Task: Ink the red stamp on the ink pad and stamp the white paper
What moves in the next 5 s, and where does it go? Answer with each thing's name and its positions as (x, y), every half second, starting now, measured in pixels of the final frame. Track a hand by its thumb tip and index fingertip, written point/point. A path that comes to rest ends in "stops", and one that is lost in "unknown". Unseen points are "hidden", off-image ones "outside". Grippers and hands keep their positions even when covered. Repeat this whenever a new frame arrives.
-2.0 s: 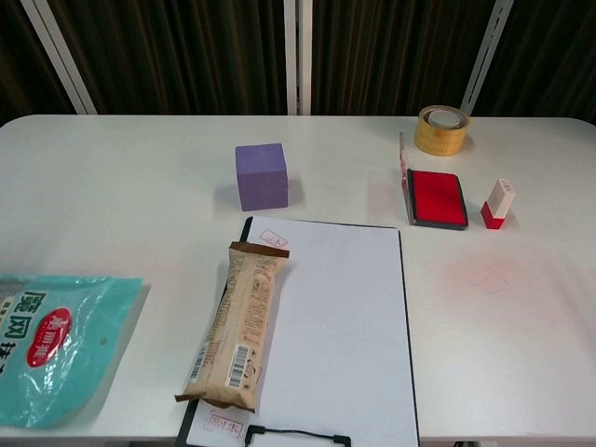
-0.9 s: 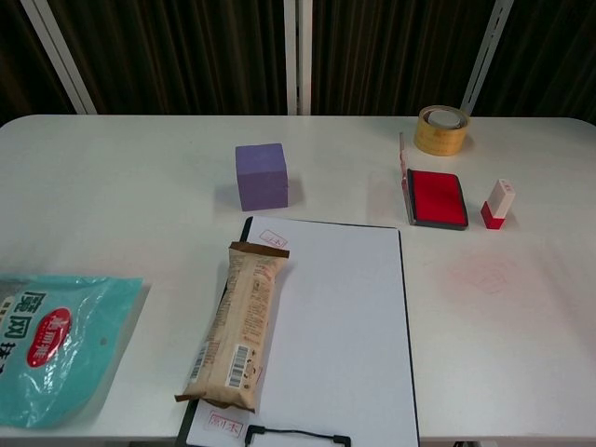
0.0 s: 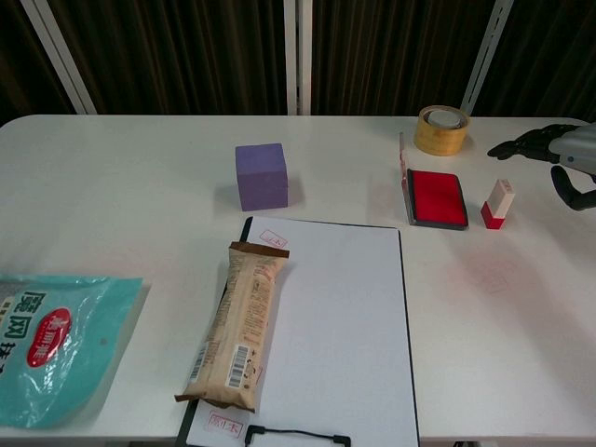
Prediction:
red and white stamp: (498, 204) (498, 204) (503, 205) (505, 205) (505, 205) (505, 205) (505, 205) (505, 205) (505, 205) (505, 204) (491, 184)
right robot hand: (556, 170)/(489, 154) (540, 178)/(474, 165) (544, 180)/(479, 167) (547, 171)/(488, 144) (553, 171)/(511, 129) (551, 192)/(524, 161) (528, 195)/(504, 173) (520, 202)/(498, 184) (514, 202)/(494, 185) (509, 202)/(496, 192) (495, 183)/(484, 172)

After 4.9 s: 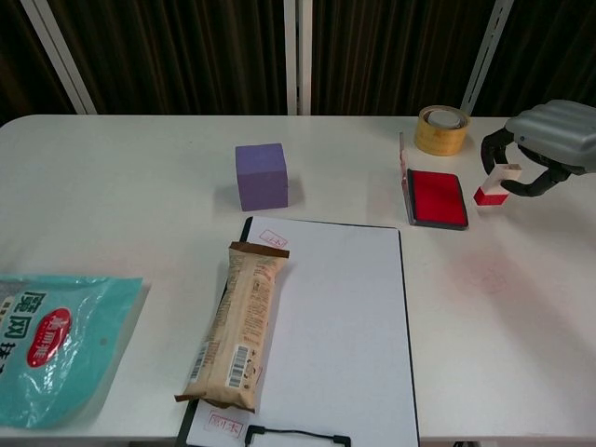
red and white stamp: (498, 184) (464, 181) (451, 187) (445, 190) (445, 187) (449, 160) (449, 118) (383, 128) (338, 159) (316, 185) (304, 199)
right robot hand: (502, 183)/(491, 173) (468, 180)/(456, 169) (454, 186)/(441, 176) (444, 190)/(432, 180) (443, 188)/(432, 178) (449, 161)/(438, 151) (451, 119)/(438, 105) (384, 129)/(371, 115) (334, 160)/(325, 147) (311, 185)/(305, 173) (298, 200)/(291, 188)

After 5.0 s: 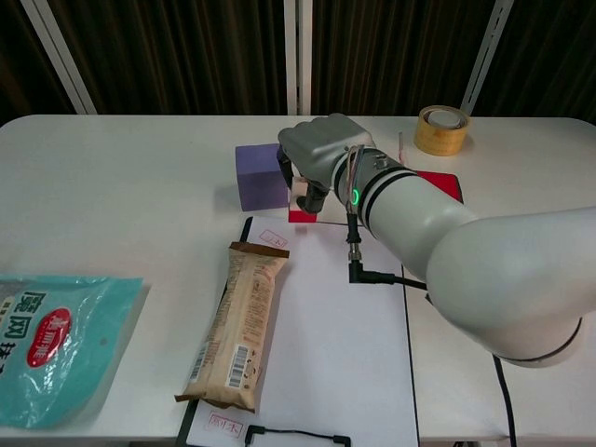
red and white stamp: (304, 199) (290, 204) (300, 209) (301, 213) (301, 214) (300, 210) (312, 175) (419, 117) (541, 180) (519, 246) (507, 260)
right robot hand: (298, 200)/(291, 188) (284, 206)/(278, 193) (294, 210)/(288, 197) (294, 217)/(288, 204) (294, 220)/(287, 207) (295, 219)/(287, 205) (307, 182)/(301, 167) (414, 123)/(406, 104) (538, 185)/(528, 170) (519, 251)/(507, 237) (506, 267)/(494, 252)

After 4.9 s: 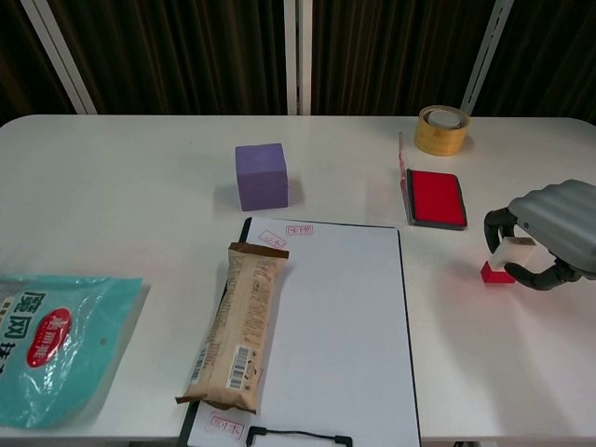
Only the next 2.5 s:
right robot hand: (507, 266)/(495, 251) (503, 269)/(491, 255) (503, 274)/(491, 259) (506, 276)/(488, 258) (523, 274)/(486, 233) (539, 271)/(486, 209)

